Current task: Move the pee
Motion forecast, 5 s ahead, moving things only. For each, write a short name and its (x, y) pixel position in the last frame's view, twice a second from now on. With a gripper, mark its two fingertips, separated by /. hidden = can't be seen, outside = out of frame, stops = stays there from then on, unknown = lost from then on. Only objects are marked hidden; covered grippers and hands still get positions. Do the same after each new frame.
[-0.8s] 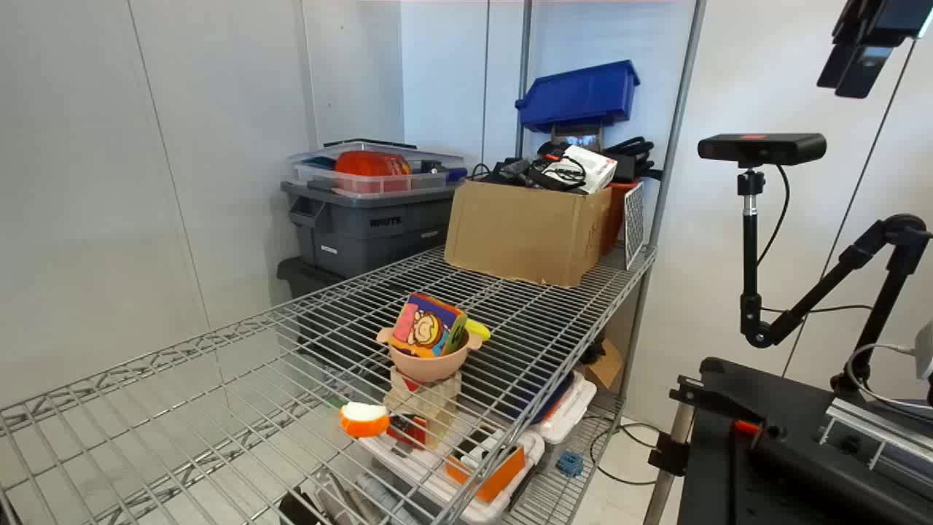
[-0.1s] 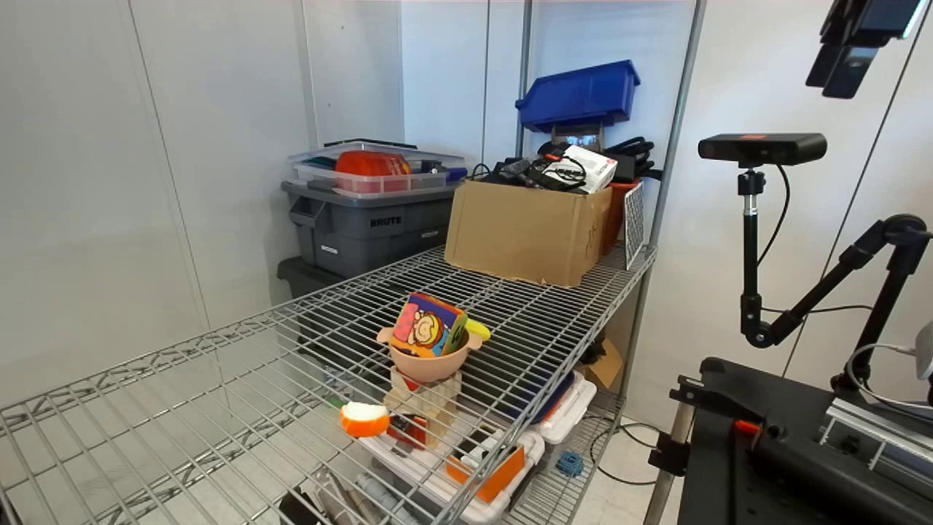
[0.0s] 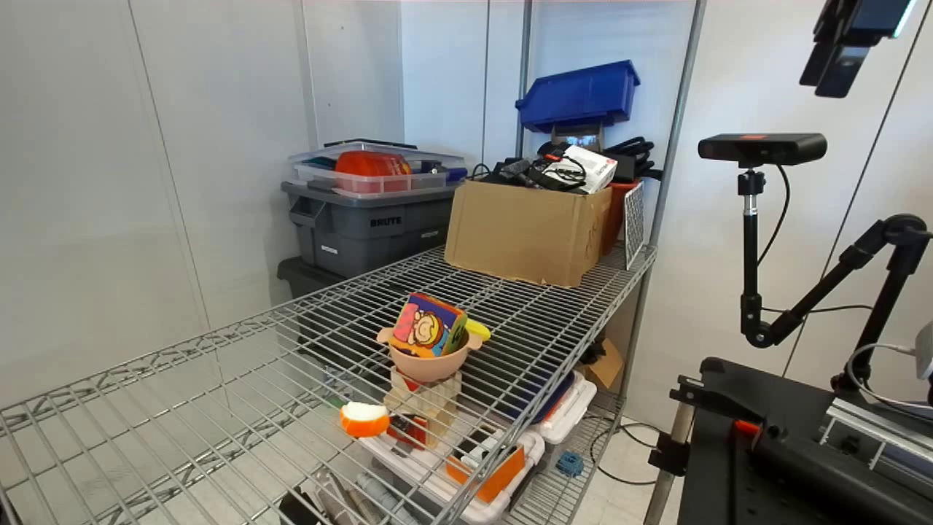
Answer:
gripper: (812, 84)/(828, 95) (685, 82)/(679, 87) (555, 155)/(520, 148) (471, 208)/(422, 194) (442, 253)/(391, 244) (442, 300)/(388, 298) (452, 306)/(400, 307) (459, 306)/(409, 308) (451, 311)/(416, 313) (434, 310)/(424, 311) (416, 280)/(409, 280)

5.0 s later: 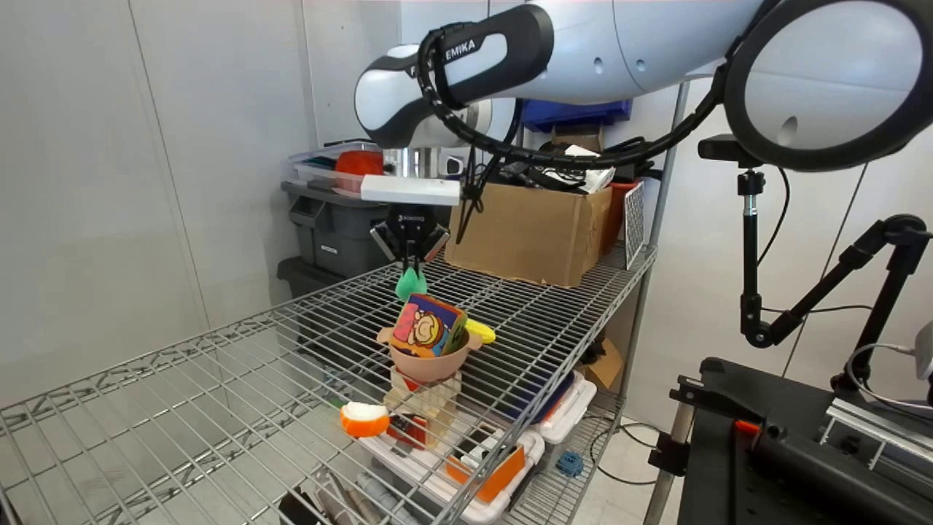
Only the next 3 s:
green toy pear: (411, 286) (367, 293) (344, 363) (346, 383) (347, 379) stops
gripper: (416, 280)/(409, 280) (373, 285)/(365, 286) (350, 352)/(340, 355) (357, 369)/(335, 378) (375, 353)/(320, 379) (367, 324)/(303, 351) (365, 306)/(302, 332)

